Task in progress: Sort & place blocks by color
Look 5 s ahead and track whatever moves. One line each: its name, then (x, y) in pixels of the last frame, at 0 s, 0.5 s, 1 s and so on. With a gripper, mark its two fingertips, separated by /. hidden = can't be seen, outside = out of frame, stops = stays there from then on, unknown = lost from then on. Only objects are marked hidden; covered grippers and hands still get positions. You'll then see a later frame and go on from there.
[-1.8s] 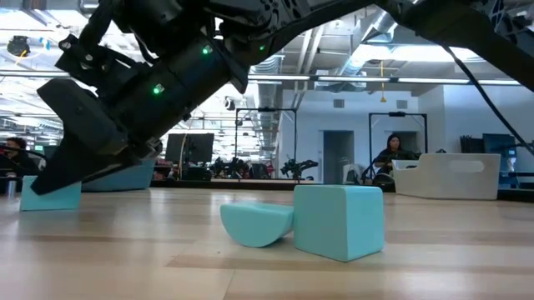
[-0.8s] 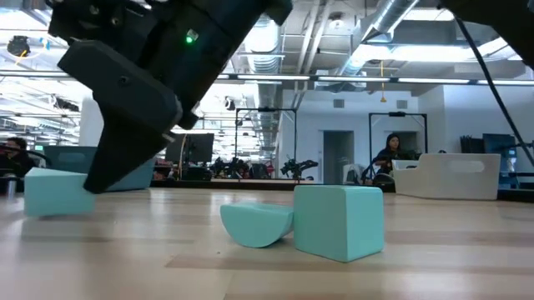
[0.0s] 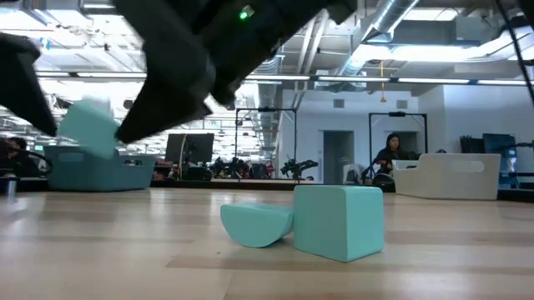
teal angular block: (88, 129) (120, 95) (126, 144) (132, 193) (133, 203) (167, 186) (222, 157) (277, 127) (306, 112) (319, 105) (347, 120)
robot's left gripper: (59, 135)/(14, 154) (137, 99)/(119, 114) (151, 112)/(130, 119) (128, 149)/(102, 152) (147, 180)/(95, 187) (153, 194)/(119, 204) (189, 184)/(180, 190) (284, 107)/(284, 114) (311, 105)/(313, 109) (319, 96)/(320, 102) (304, 103)/(310, 113)
robot's right gripper: (122, 140)/(122, 140) (147, 108)/(147, 108) (150, 110)/(150, 110) (195, 127)/(202, 127) (277, 111)/(282, 111) (291, 101)/(294, 105) (300, 148)/(304, 157) (304, 90)/(312, 119) (303, 83)/(318, 124) (300, 93)/(313, 123) (319, 113)/(326, 124)

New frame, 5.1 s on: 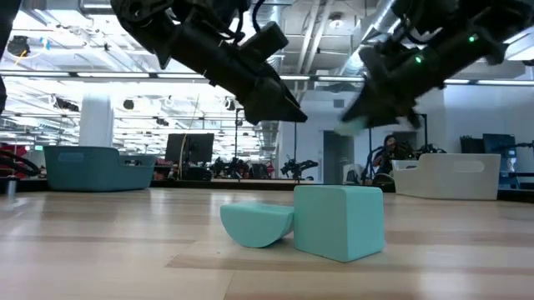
teal angular block: (354, 124) (415, 147) hidden hidden hidden hidden hidden hidden hidden hidden hidden
teal half-cylinder block: (257, 224) (257, 224) (257, 224) (257, 224) (257, 224) (257, 224) (273, 184) (292, 135) (312, 85) (312, 76) (315, 77)
robot's left gripper: (301, 107)/(307, 118) (307, 122)/(310, 126) (302, 132)/(303, 137) (290, 146)/(289, 151) (272, 111)/(228, 99) (298, 167)/(261, 185) (281, 213)/(249, 230) (297, 203)/(289, 209) (308, 82)/(310, 85) (306, 72)/(308, 76) (311, 64)/(313, 68)
robot's right gripper: (337, 119)/(345, 127) (406, 147)/(417, 146) (431, 188)/(446, 183) (412, 165)/(430, 161) (381, 123)/(398, 131) (382, 117)/(399, 129) (373, 98)/(390, 112) (367, 90)/(383, 107) (327, 64)/(341, 93) (308, 64)/(321, 96) (304, 65)/(311, 84)

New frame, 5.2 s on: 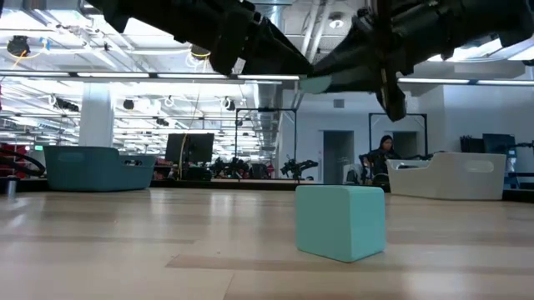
teal half-cylinder block: (317, 83) (398, 133) hidden hidden hidden hidden hidden hidden hidden hidden hidden
teal cube: (340, 222) (340, 222) (340, 222) (340, 222) (340, 222) (340, 222) (346, 213) (355, 198) (383, 32) (382, 15) (380, 3)
robot's left gripper: (310, 65)/(312, 69) (300, 104)/(297, 104) (288, 96)/(271, 90) (283, 80)/(257, 69) (291, 69)/(264, 54) (357, 123)/(322, 112) (377, 211)/(350, 223) (369, 202)/(364, 204) (391, 48)/(391, 21) (391, 23)/outside (393, 2)/outside
robot's right gripper: (306, 75)/(310, 84) (387, 129)/(392, 130) (431, 173)/(437, 172) (435, 191)/(451, 186) (411, 173)/(430, 167) (383, 121)/(400, 126) (365, 101)/(379, 114) (379, 89)/(381, 103) outside outside (362, 17)/(352, 10)

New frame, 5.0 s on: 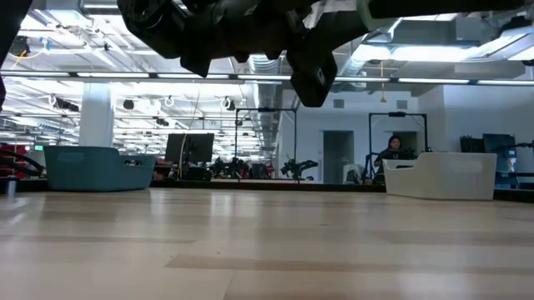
teal cube: (380, 3) (378, 4) (387, 29) (399, 59) hidden hidden hidden hidden hidden hidden hidden
robot's left gripper: (393, 2)/outside (392, 3)/outside (389, 28)/outside (360, 96)/(355, 57) (309, 95)/(306, 73) (292, 96)/(290, 87) (285, 109)/(287, 104) (248, 60)/(250, 52) (193, 43)/(196, 32) (158, 28)/(153, 14) (146, 39)/(140, 28)
robot's right gripper: (362, 17)/(352, 10) (357, 21)/(350, 16) (359, 31)/(354, 24) (390, 73)/(387, 67) (390, 107)/(397, 102) (407, 157)/(416, 152) (416, 177)/(432, 170) (369, 107)/(383, 112) (366, 3)/(364, 21) (377, 21)/(368, 43) (410, 22)/(398, 42)

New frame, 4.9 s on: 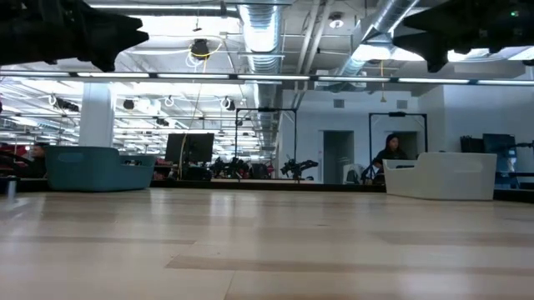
robot's left gripper: (148, 35)/(142, 23) (142, 53)/(141, 52) (140, 60)/(140, 60) (137, 65)/(137, 65) stops
robot's right gripper: (404, 19)/(392, 40) (415, 50)/(411, 57) (419, 65)/(418, 67) (419, 76)/(417, 79) stops

